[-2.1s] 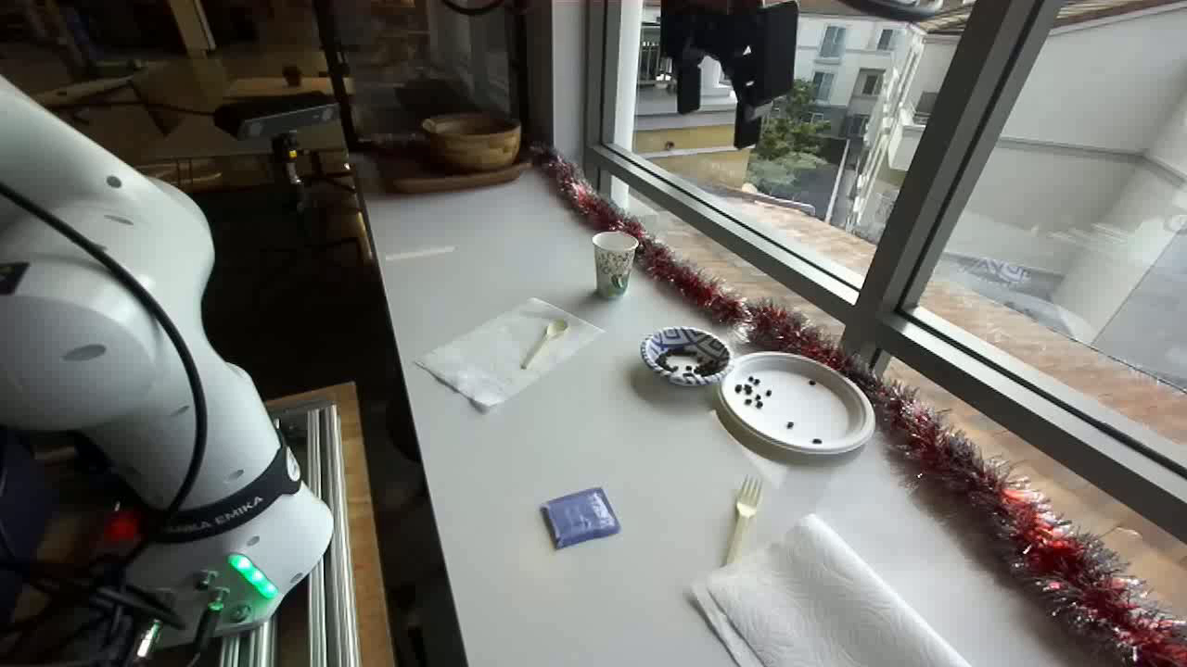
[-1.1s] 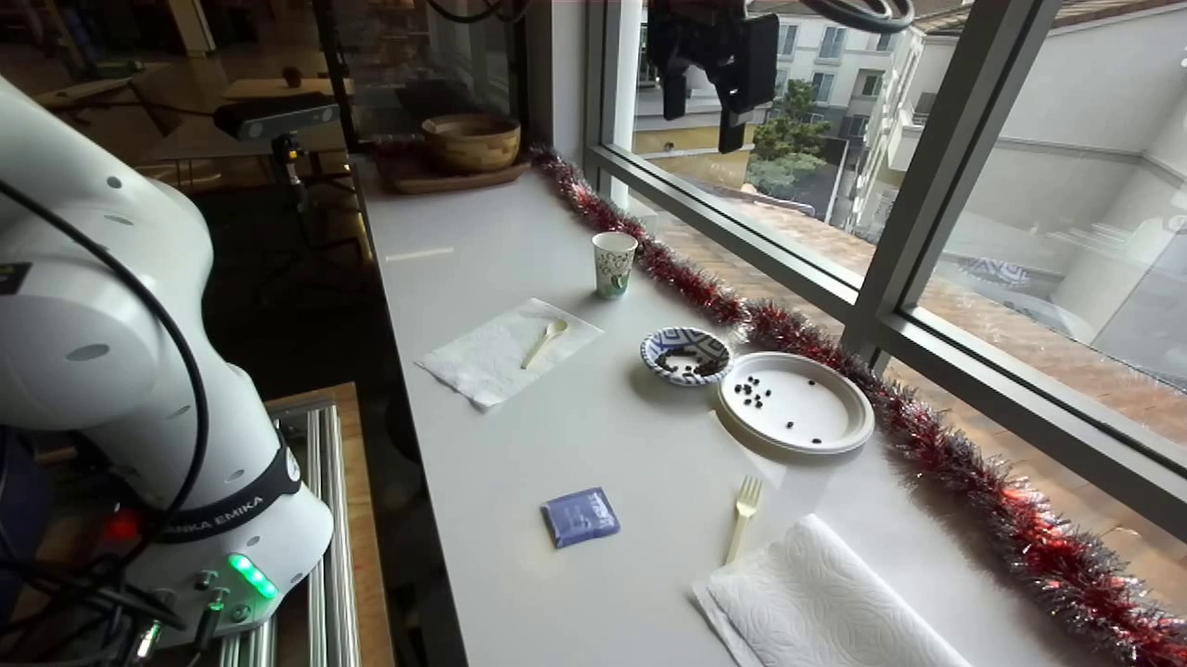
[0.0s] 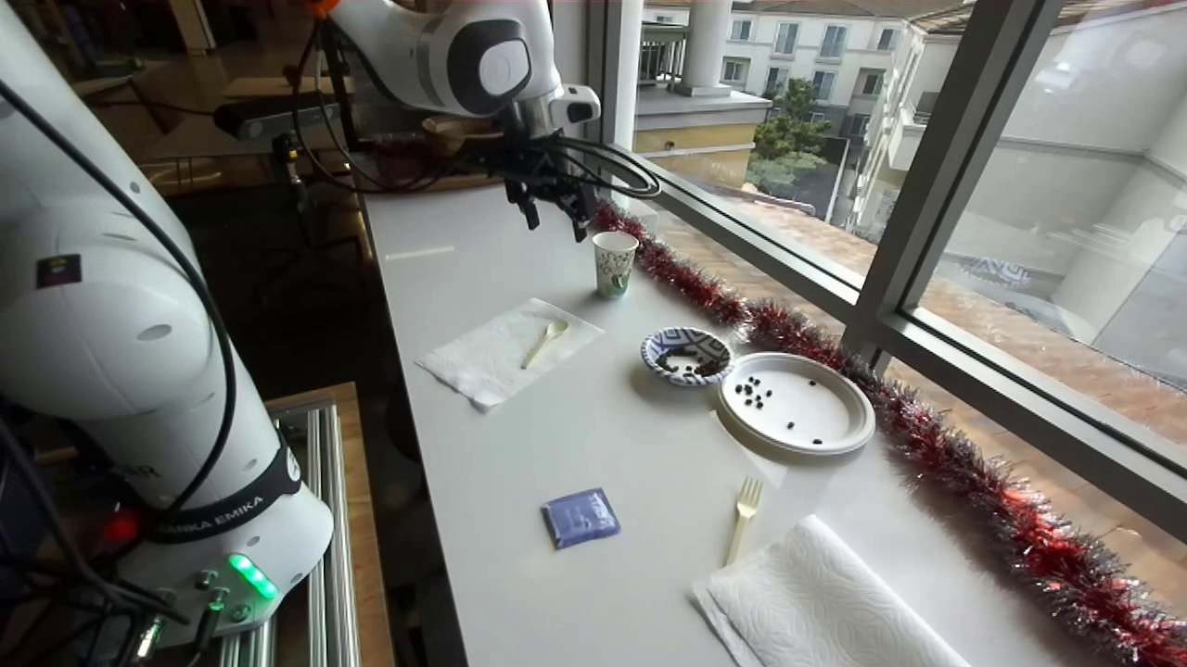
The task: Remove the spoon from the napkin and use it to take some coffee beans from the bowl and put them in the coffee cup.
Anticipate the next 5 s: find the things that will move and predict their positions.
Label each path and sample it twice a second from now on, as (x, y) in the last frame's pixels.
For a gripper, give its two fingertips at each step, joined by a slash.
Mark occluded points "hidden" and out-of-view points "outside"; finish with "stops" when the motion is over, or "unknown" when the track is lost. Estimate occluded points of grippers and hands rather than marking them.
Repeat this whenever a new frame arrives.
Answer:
cream plastic spoon: (545, 341) (545, 341) (545, 341) (545, 341) (543, 342) (540, 343) (532, 348) (529, 350) (527, 352) (536, 347) (564, 357)
gripper: (581, 237)/(538, 226) (569, 296)/(529, 280) (570, 301)/(529, 288) (569, 320)/(526, 311) (574, 333)/(538, 325) (555, 335)/(536, 331) (553, 344)/(522, 337) (550, 343)/(520, 335) (539, 344)/(531, 342) (547, 337)/(541, 335) (573, 359)/(567, 356)

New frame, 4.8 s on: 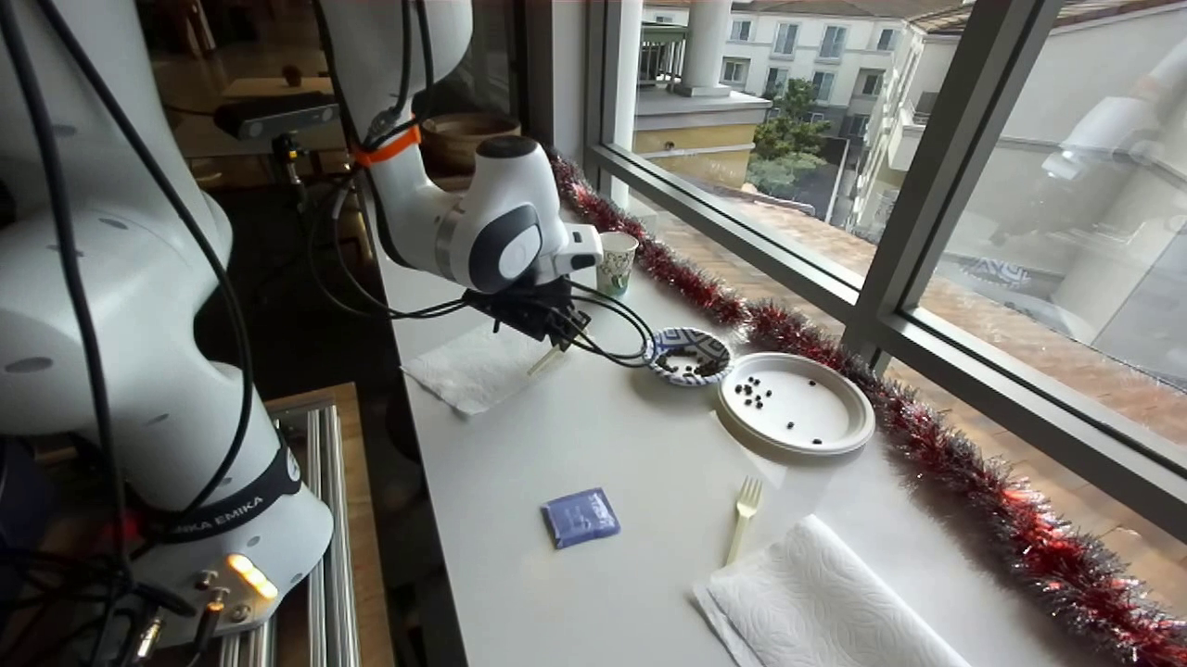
cream plastic spoon: (555, 350) (578, 367) (585, 360) (611, 343) (629, 333) (639, 328) (648, 322) (653, 325) (659, 333) (662, 342) (666, 352)
gripper: (564, 345)/(557, 342) (593, 369)/(586, 366) (591, 361)/(584, 358) (614, 339)/(607, 337) (664, 309)/(656, 309) (673, 306)/(664, 307) (663, 318)/(654, 319) (662, 325)/(654, 325) (670, 331)/(662, 330) (670, 343)/(662, 341) (671, 359)/(664, 356)

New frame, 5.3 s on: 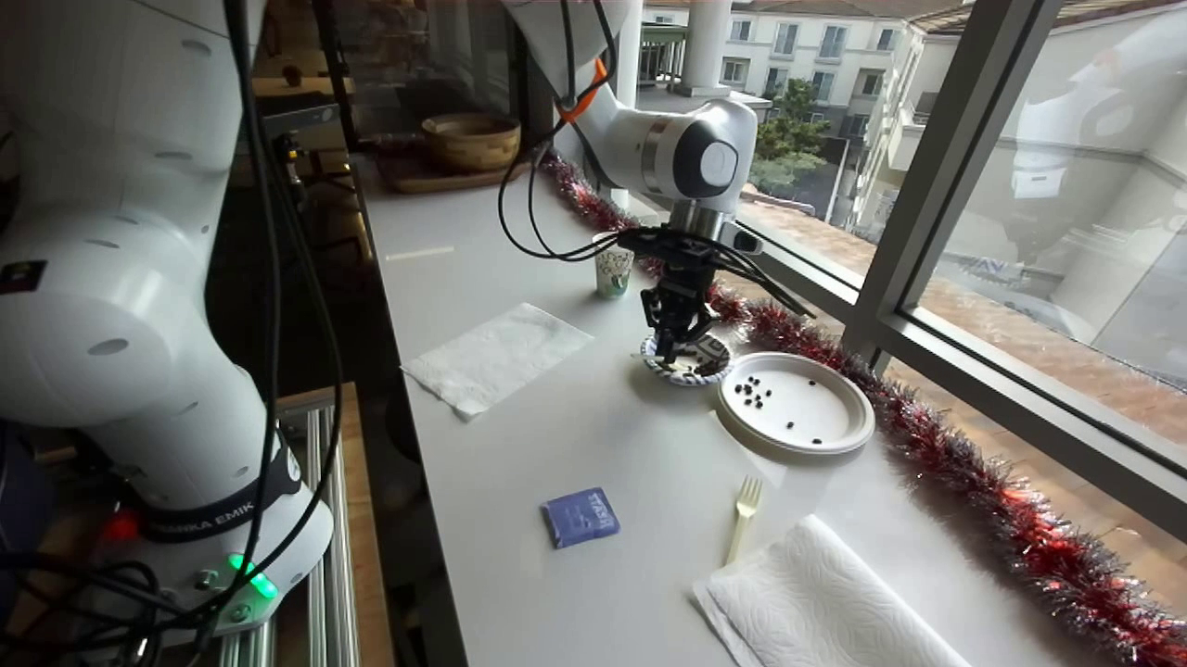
cream plastic spoon: (668, 358) (669, 358) (677, 359) (685, 358) (694, 357) (704, 353) (709, 350) (712, 348) (709, 347) (703, 339) (688, 300)
blue patterned paper bowl: (684, 356) (685, 356) (686, 358) (690, 356) (695, 353) (705, 349) (712, 345) stops
gripper: (670, 363)/(663, 360) (670, 365)/(664, 362) (681, 366)/(675, 362) (687, 365)/(681, 361) (700, 363)/(693, 359) (711, 360)/(705, 357) (720, 354)/(713, 351) (721, 350)/(714, 348) (716, 351)/(709, 349) (713, 344)/(704, 342) (694, 299)/(685, 297)

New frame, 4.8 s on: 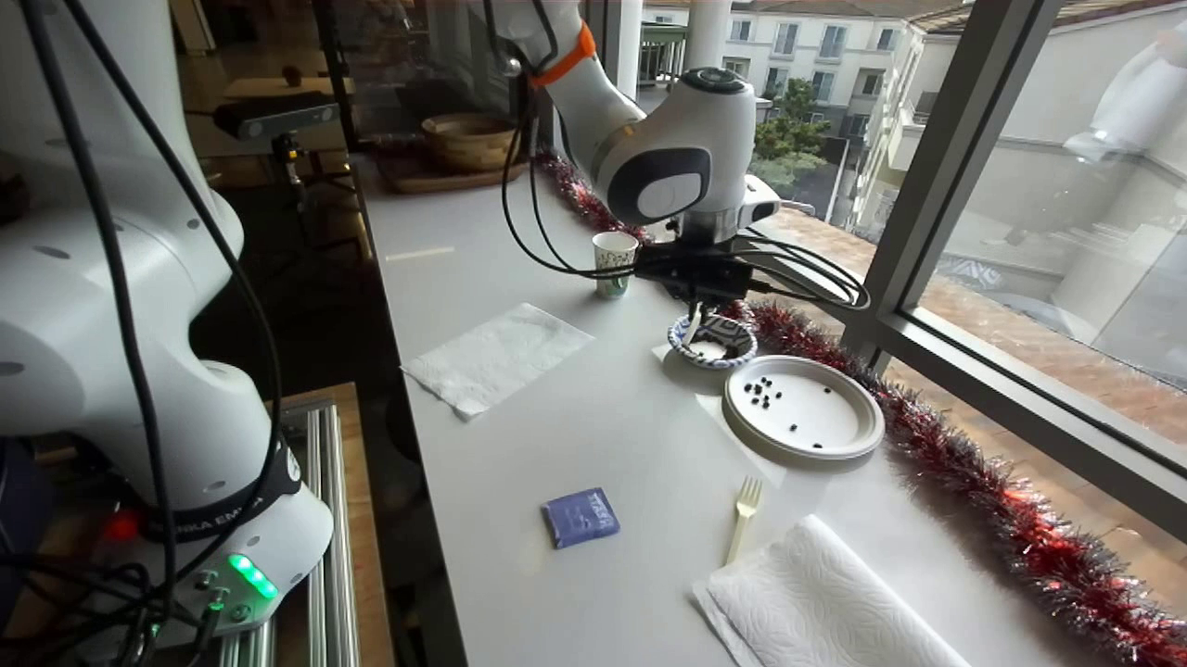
cream plastic spoon: (695, 322) (679, 271) (679, 275) (663, 265) (646, 245) (629, 226) (618, 223) (615, 217) (615, 212) stops
gripper: (703, 322)/(695, 320) (686, 274)/(677, 273) (687, 282)/(679, 280) (670, 270)/(661, 269) (653, 251)/(645, 251) (636, 226)/(628, 227) (621, 229)/(614, 231) (625, 223)/(618, 226) (625, 225)/(619, 230) (631, 219)/(625, 225) (633, 213)/(628, 219)

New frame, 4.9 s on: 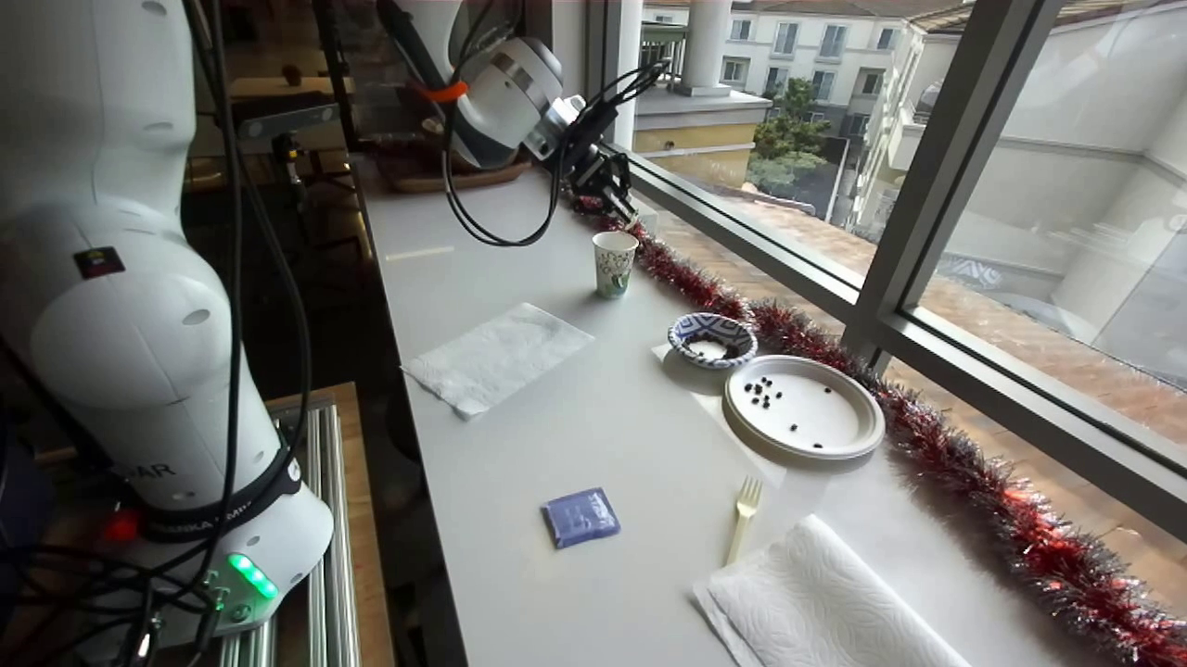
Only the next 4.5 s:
cream plastic spoon: (618, 206) (622, 209) (639, 237) (643, 280) (670, 295) (654, 310) (641, 328) (636, 348) stops
gripper: (633, 214)/(628, 219) (636, 216)/(630, 221) (649, 230)/(642, 234) (642, 276)/(635, 278) (680, 286)/(671, 286) (655, 304)/(647, 303) (642, 321)/(633, 321) (638, 346)/(631, 346) (651, 329)/(623, 331) (673, 319)/(615, 301)

